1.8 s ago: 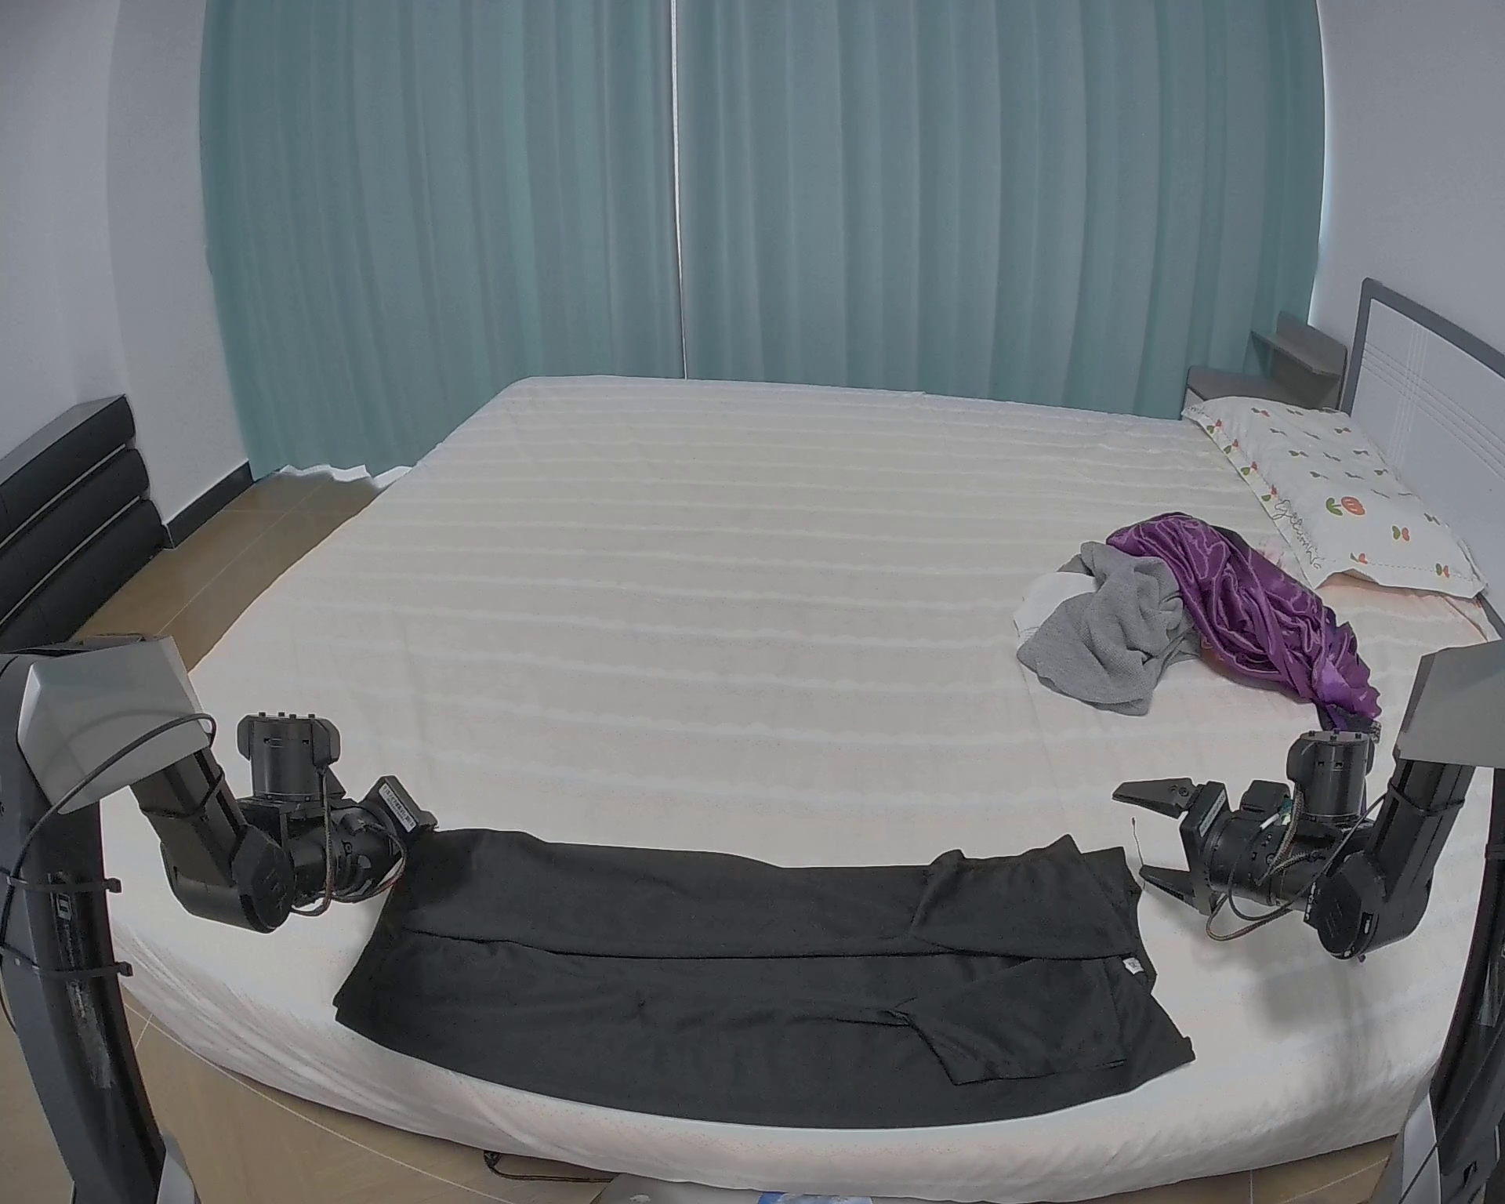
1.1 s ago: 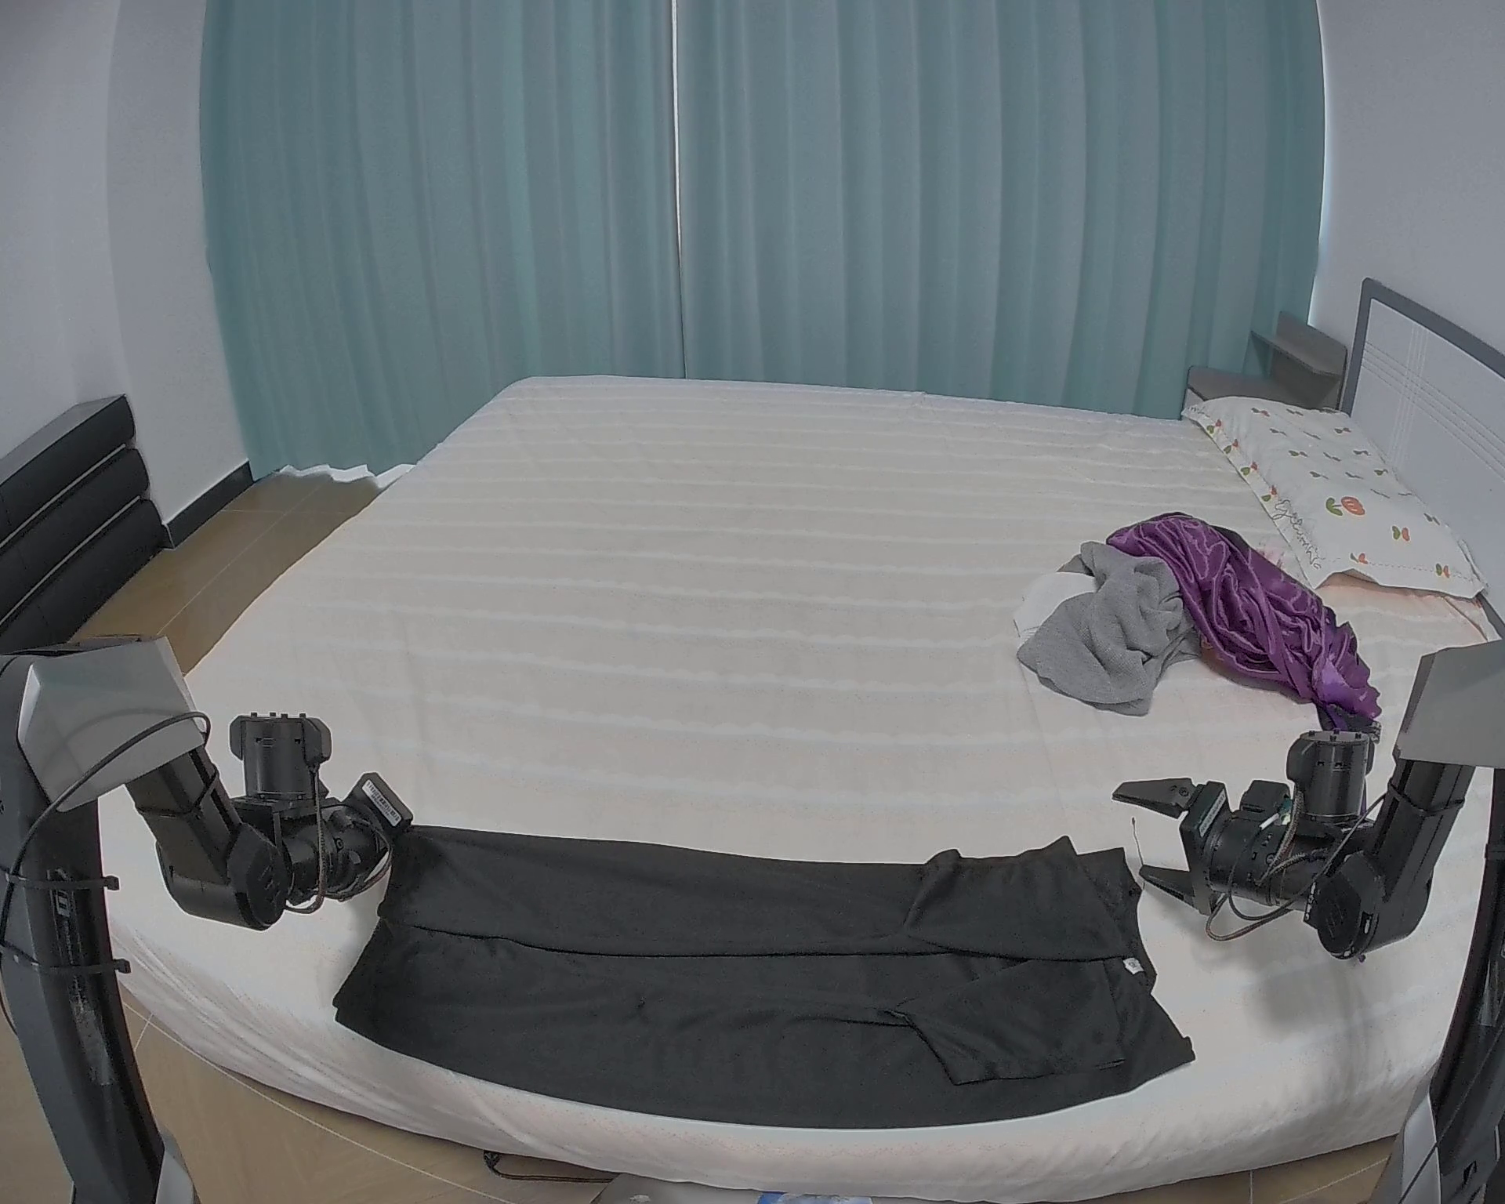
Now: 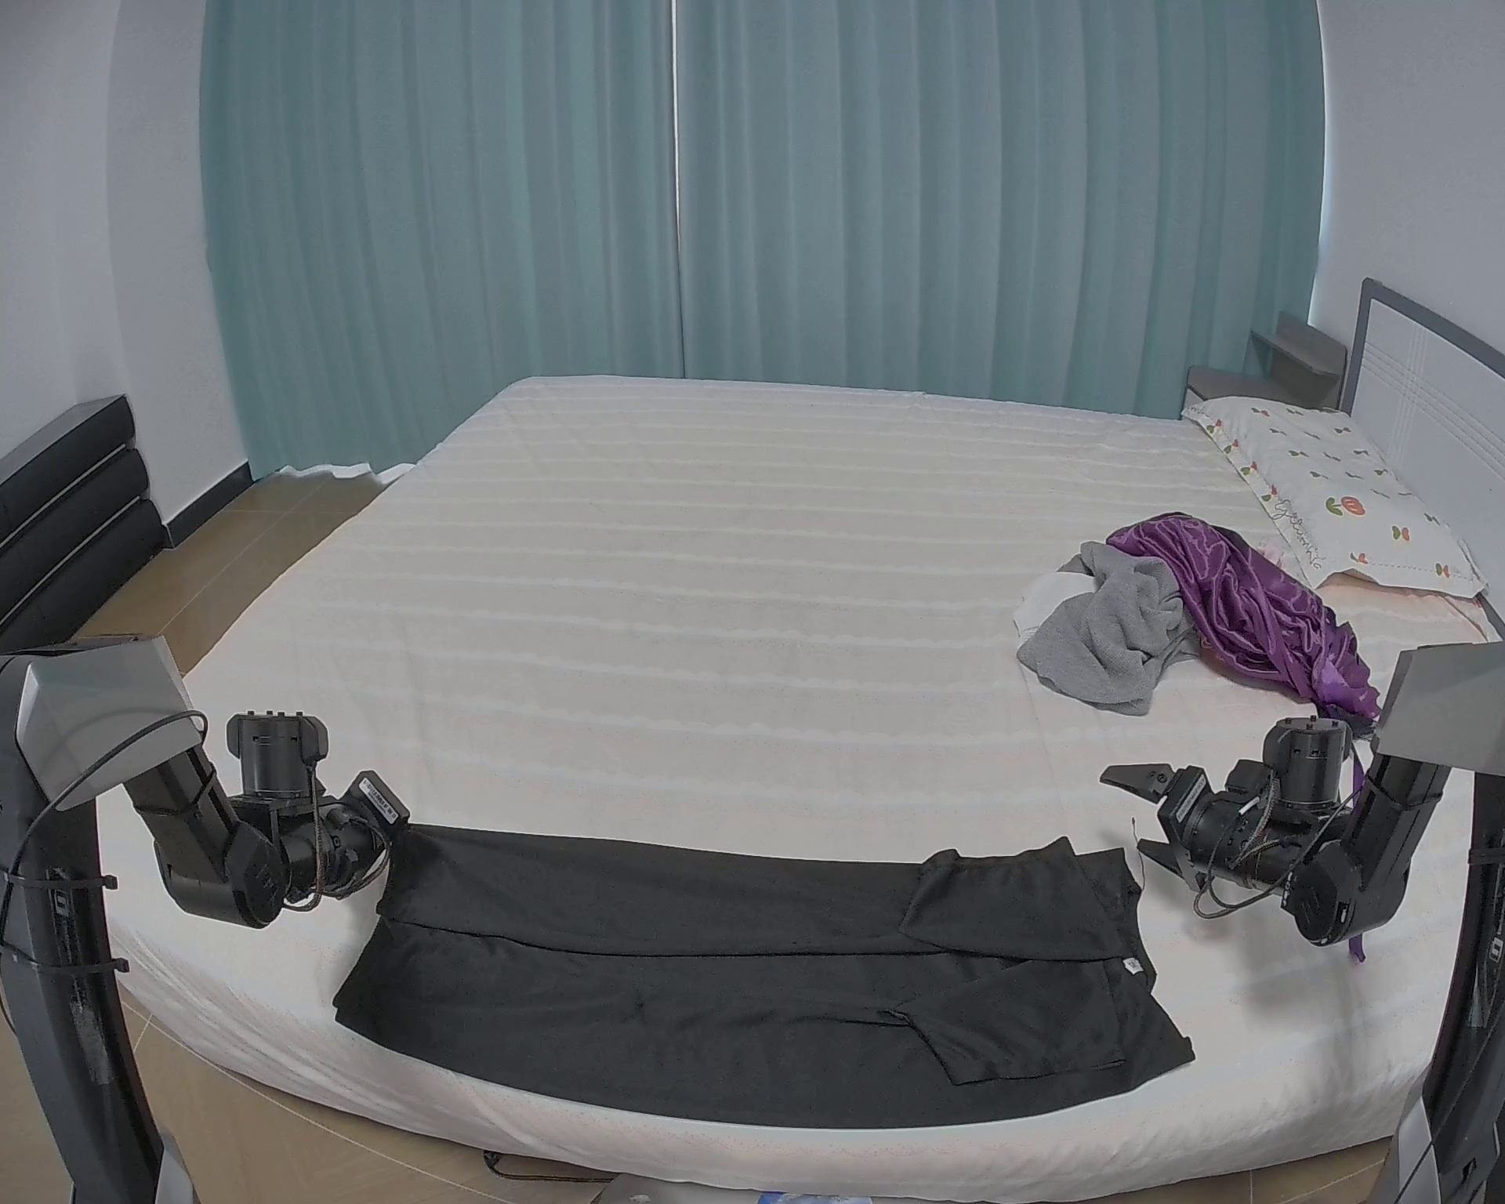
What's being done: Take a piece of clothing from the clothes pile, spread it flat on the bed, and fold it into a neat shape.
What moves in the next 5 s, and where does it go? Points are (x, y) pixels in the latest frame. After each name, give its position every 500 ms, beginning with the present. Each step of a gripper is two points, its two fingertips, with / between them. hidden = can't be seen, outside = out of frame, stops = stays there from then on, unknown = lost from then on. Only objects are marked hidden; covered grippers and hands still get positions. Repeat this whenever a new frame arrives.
robot's left gripper: (398, 821)/(401, 817) (398, 822)/(401, 818) (398, 824)/(401, 820) (398, 826)/(401, 822) (399, 826)/(402, 822) (376, 854)/(420, 779) (366, 844)/(406, 764) stops
robot's right gripper: (1106, 777)/(1142, 844) (1086, 834)/(1125, 875) (1123, 846)/(1126, 850) (1132, 843)/(1135, 846) (1113, 828)/(1145, 865) (1112, 781)/(1156, 837) (1060, 837)/(1117, 870) (1085, 896)/(1088, 897) (1096, 914)/(1099, 915) (1072, 874)/(1132, 896) (944, 846)/(1020, 877)

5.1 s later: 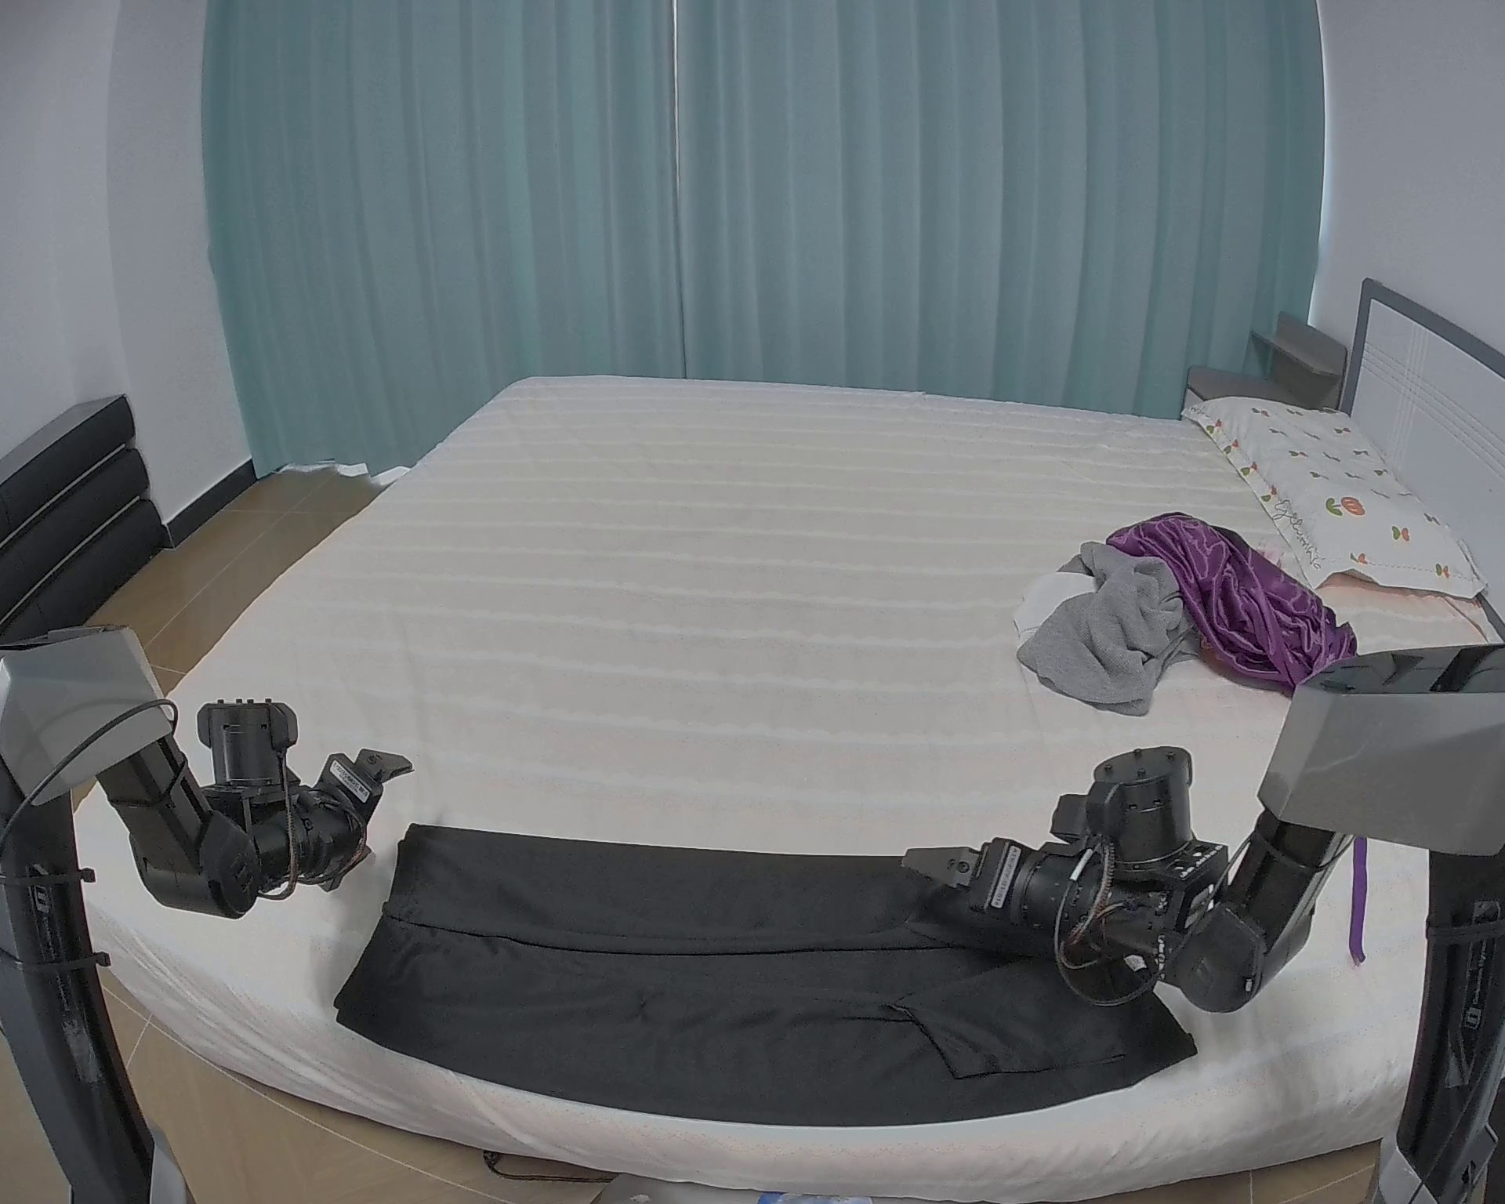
black shirt: (762, 971) (762, 971) (762, 971) (762, 971) (764, 926) stops
robot's left gripper: (365, 844)/(405, 764) (365, 844)/(405, 765) (354, 838)/(394, 756) (334, 870)/(375, 783) (359, 887)/(404, 802) (386, 875)/(439, 797) (395, 860)/(443, 792) (404, 839)/(407, 834) stops
robot's right gripper: (920, 853)/(998, 884) (870, 862)/(950, 893) (928, 808)/(1000, 854) (1063, 787)/(1108, 858) (1083, 818)/(1127, 889) (1075, 828)/(1120, 897) (1070, 829)/(1115, 898) (1068, 842)/(1114, 909) (1062, 854)/(1109, 921) (1055, 830)/(1104, 899) (1064, 815)/(1112, 886)

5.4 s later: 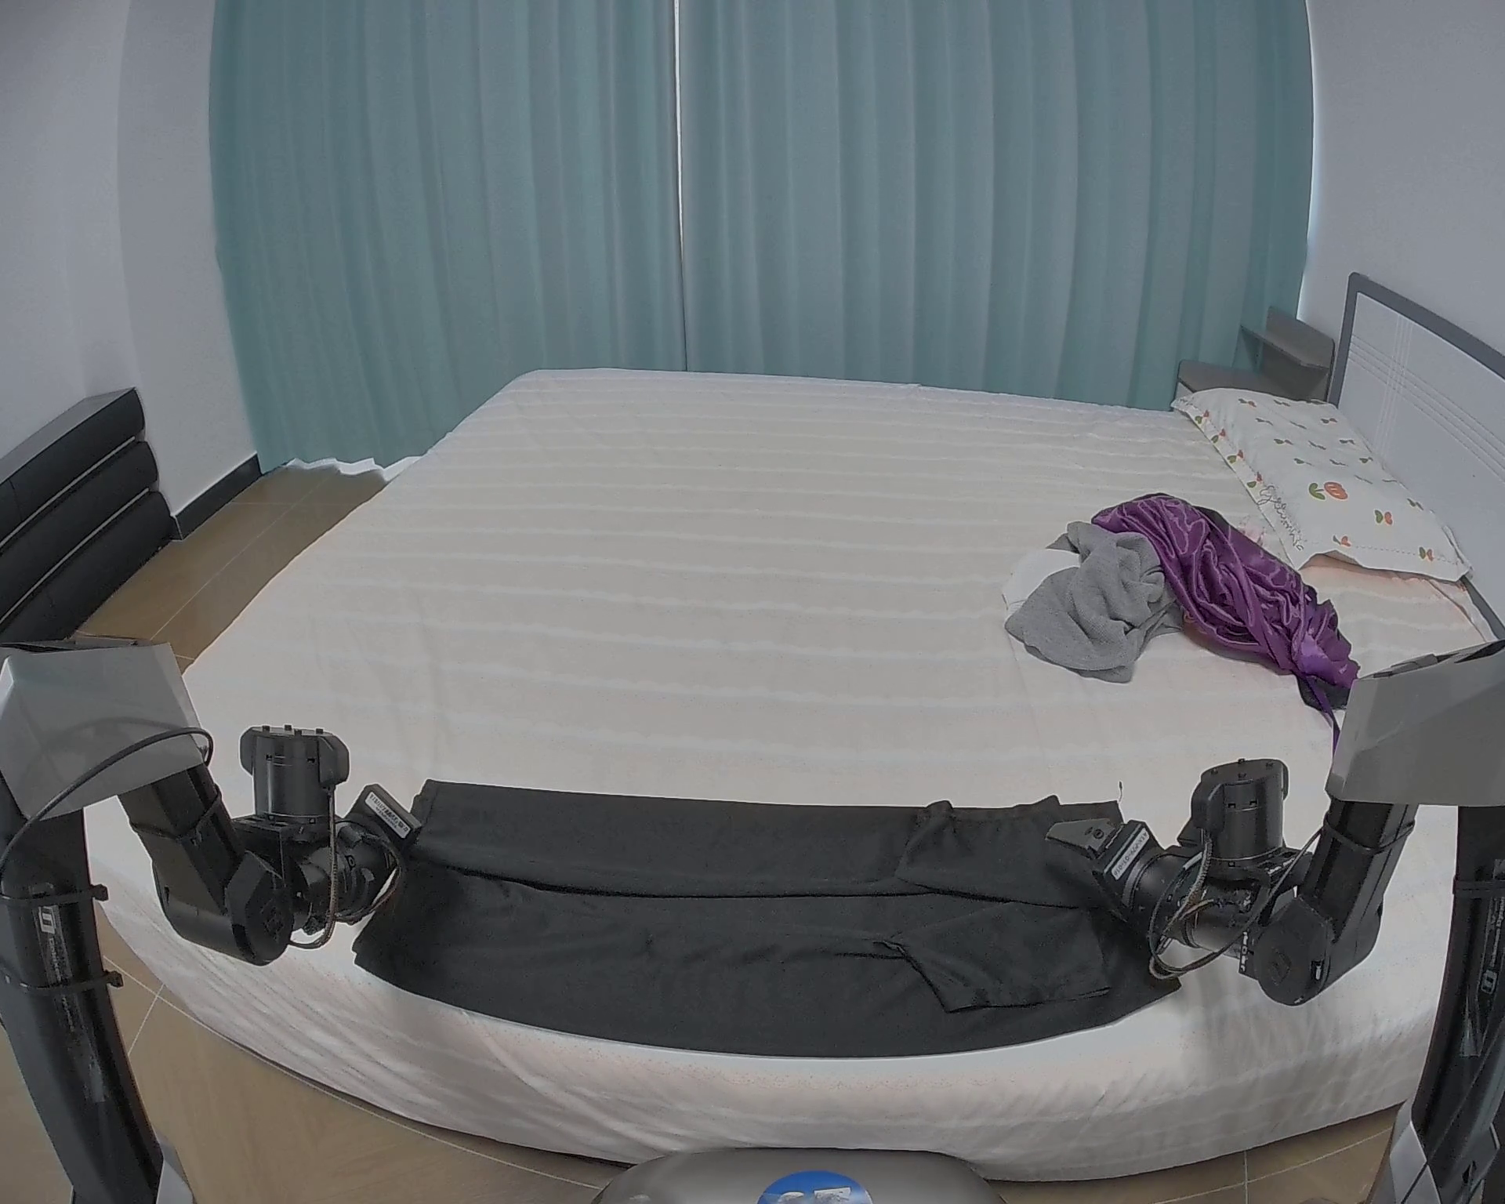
robot's left gripper: (401, 837)/(404, 833) (401, 837)/(404, 833) (399, 835)/(402, 830) (394, 837)/(397, 832) (369, 891)/(421, 814) (369, 855)/(417, 776) (399, 856)/(474, 822) (398, 866)/(478, 843) (433, 867)/(454, 862) (432, 859)/(439, 857) (432, 858)/(439, 856)
robot's right gripper: (1055, 834)/(1106, 903) (1059, 845)/(1109, 910) (1094, 863)/(1096, 867) (1102, 873)/(1105, 876) (1076, 856)/(1124, 922) (1115, 817)/(1155, 893) (1109, 824)/(1148, 899) (1100, 835)/(1138, 909) (1097, 839)/(1136, 912) (1102, 835)/(1140, 909) (1121, 816)/(1155, 892)

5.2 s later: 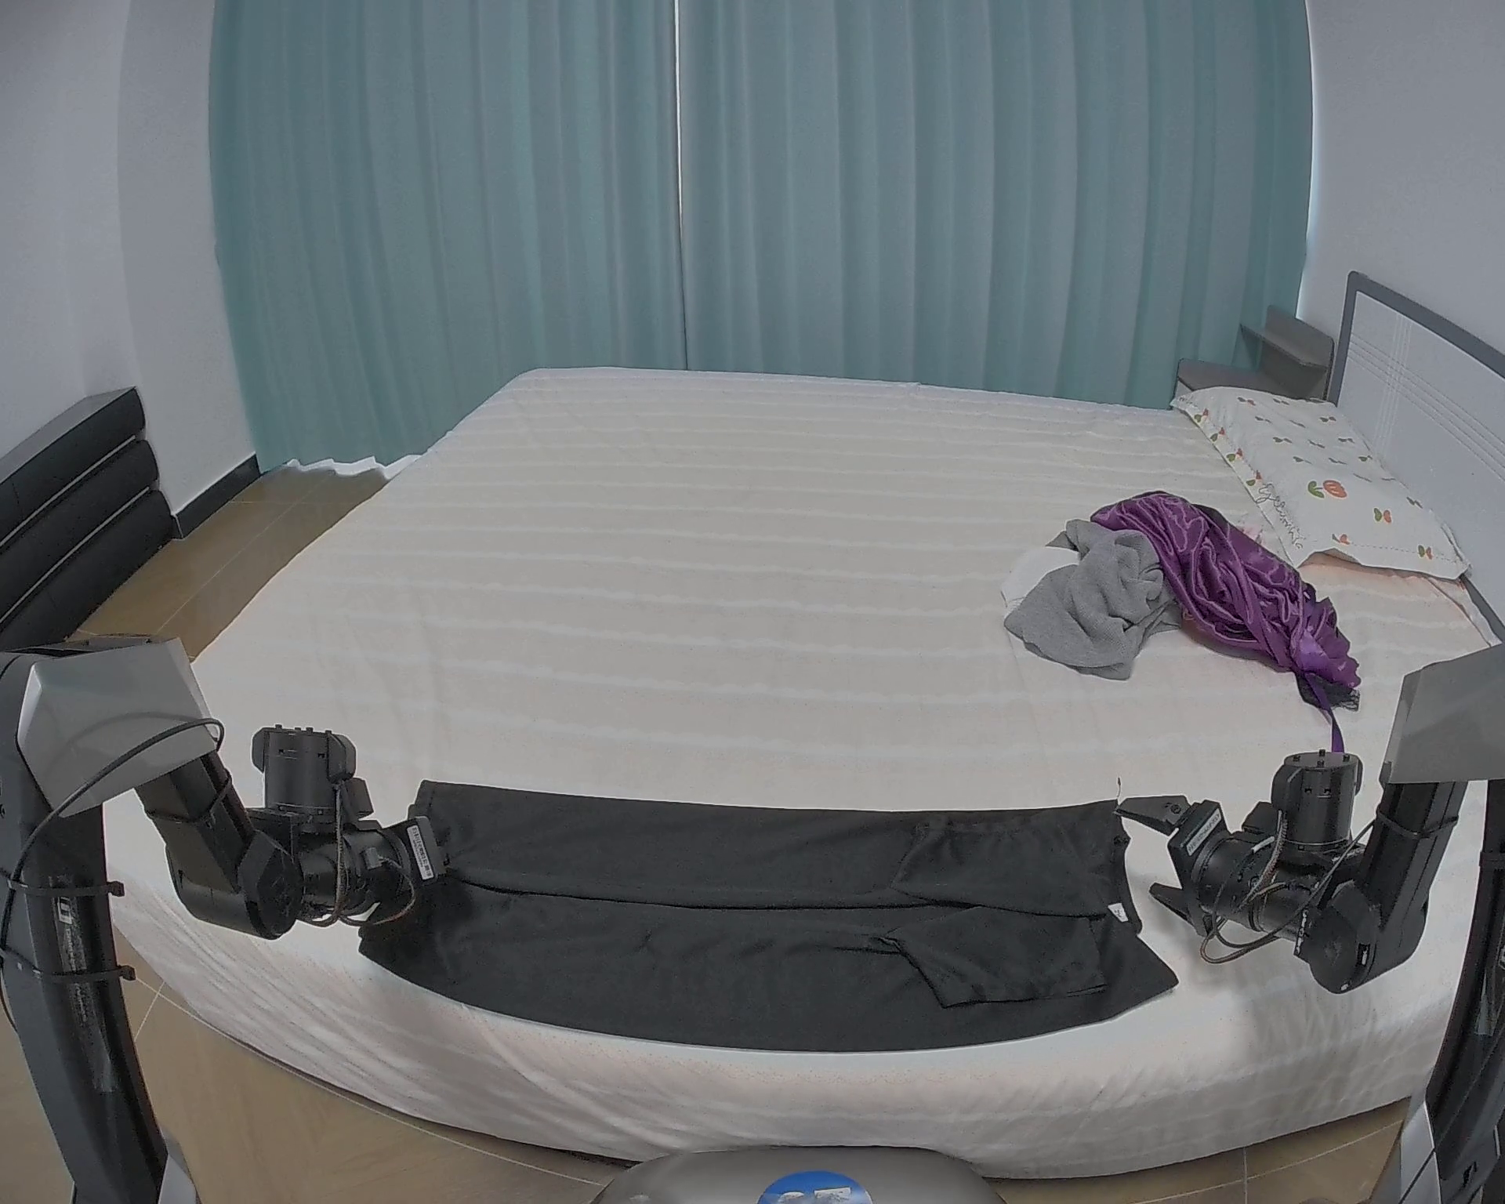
black shirt: (762, 917) (762, 889) (734, 889) (691, 891) (638, 894) (602, 901) (595, 908) (595, 910) (602, 909) (655, 909) (745, 912)
robot's left gripper: (432, 855)/(439, 853) (438, 838)/(445, 835) (450, 817)/(457, 813) (480, 785)/(488, 781) (596, 779)/(605, 776) (686, 795)/(695, 793) (667, 830)/(775, 796) (557, 871)/(646, 802) (502, 901)/(556, 806) (474, 898)/(517, 803) (477, 911)/(521, 818)
robot's right gripper: (1123, 810)/(1155, 888) (1133, 798)/(1159, 880) (1139, 797)/(1164, 879) (1140, 794)/(1166, 877) (1137, 797)/(1163, 880) (1132, 801)/(1159, 883) (1129, 806)/(1157, 888) (1123, 815)/(1151, 896) (1112, 827)/(1143, 907) (1094, 830)/(1129, 906) (1035, 851)/(1087, 918)

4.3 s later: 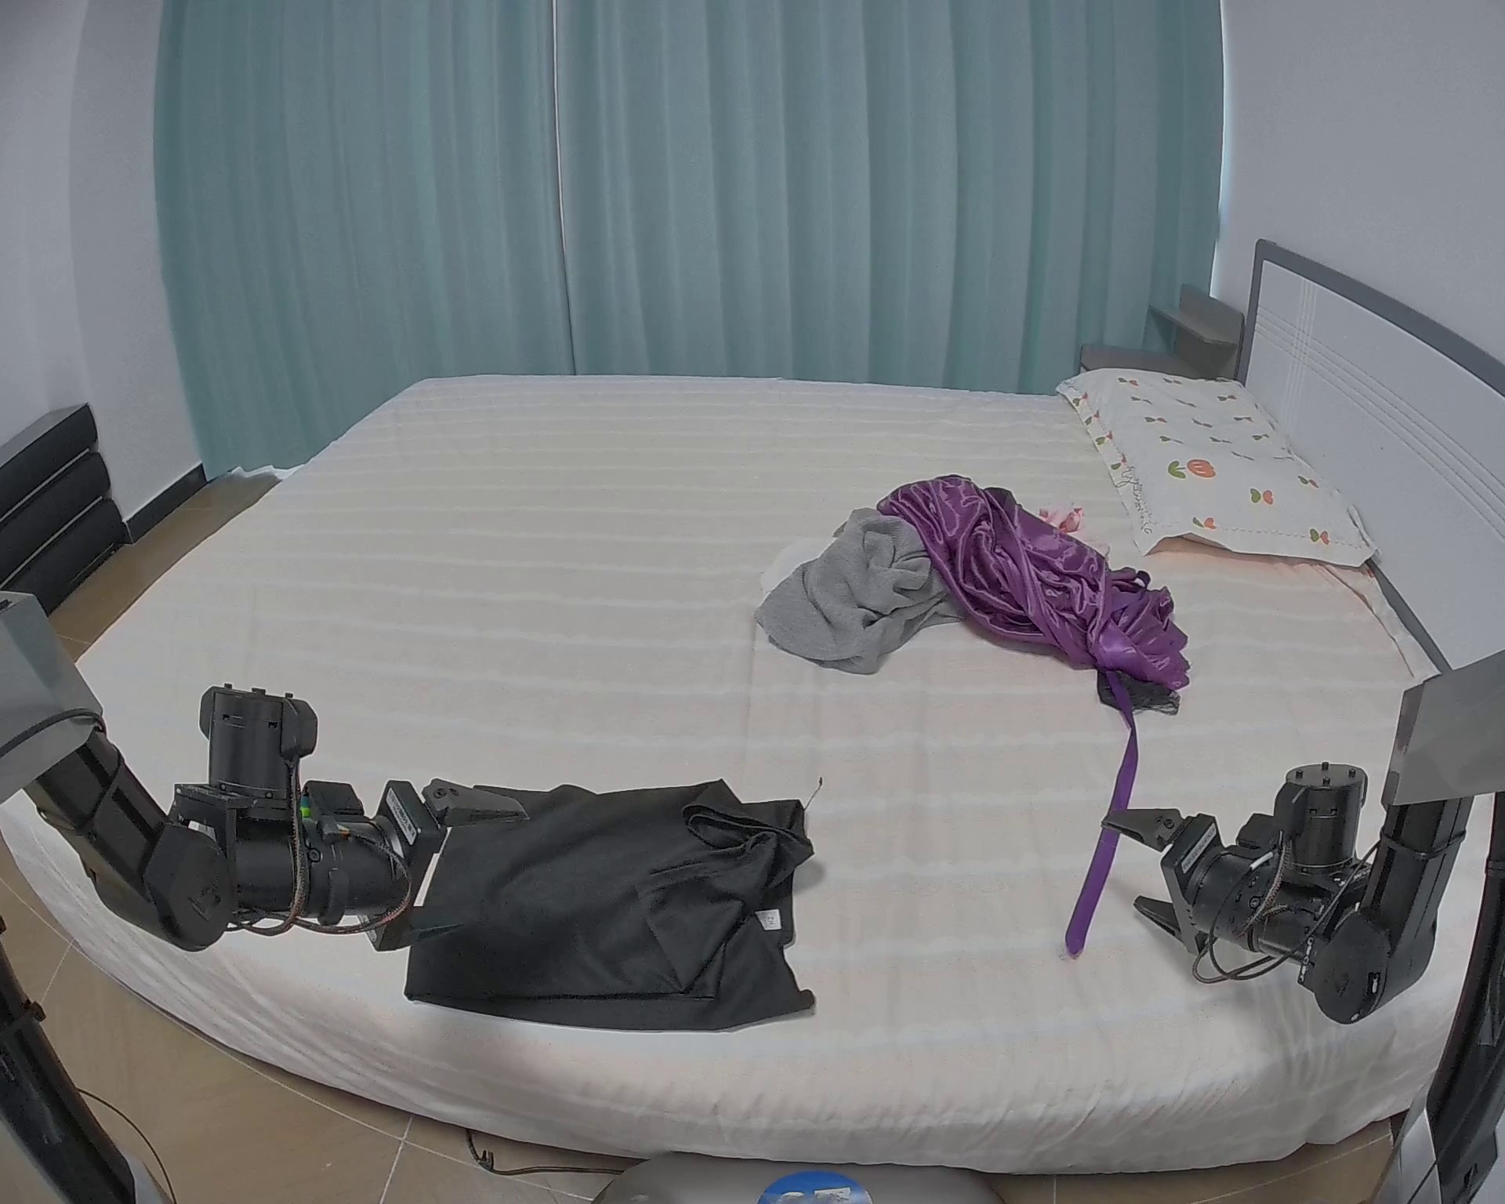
black shirt: (614, 908) (717, 910) (786, 914) (854, 918) (884, 919) (887, 918) stops
robot's right gripper: (1108, 822)/(1139, 901) (1060, 839)/(1105, 909) (1002, 854)/(1067, 916) (921, 893)/(1018, 921) (988, 905)/(1088, 918) (1094, 914)/(1186, 922) (1033, 886)/(1116, 908) (1062, 924)/(1096, 932) (1114, 956)/(1118, 957) (1074, 946)/(1151, 951) (1029, 809)/(1101, 855)

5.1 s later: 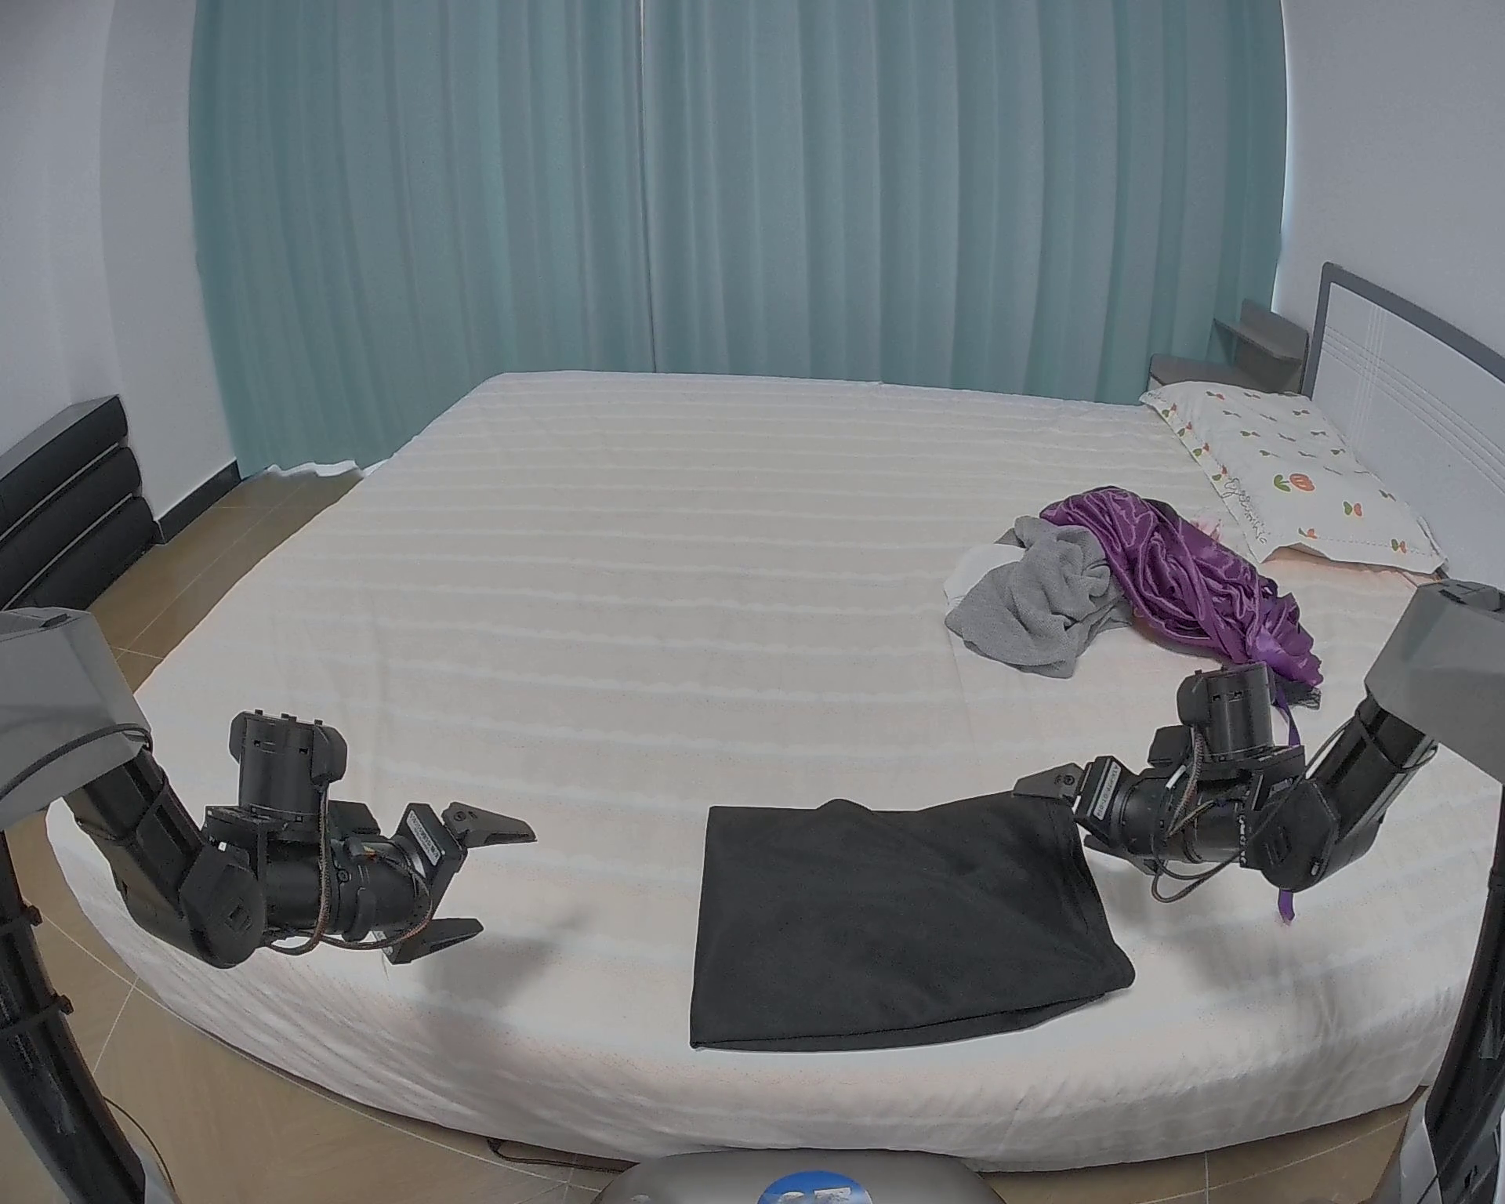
robot's right gripper: (1019, 792)/(1088, 841) (1023, 777)/(1055, 802) (1063, 780)/(1066, 783) (1077, 780)/(1080, 783) (1068, 791)/(1128, 846) (1089, 949)/(1136, 966) (1130, 978)/(1134, 979) (1085, 909)/(1151, 941) (1046, 775)/(1096, 833) (1075, 782)/(1077, 785) (1086, 784)/(1090, 790)

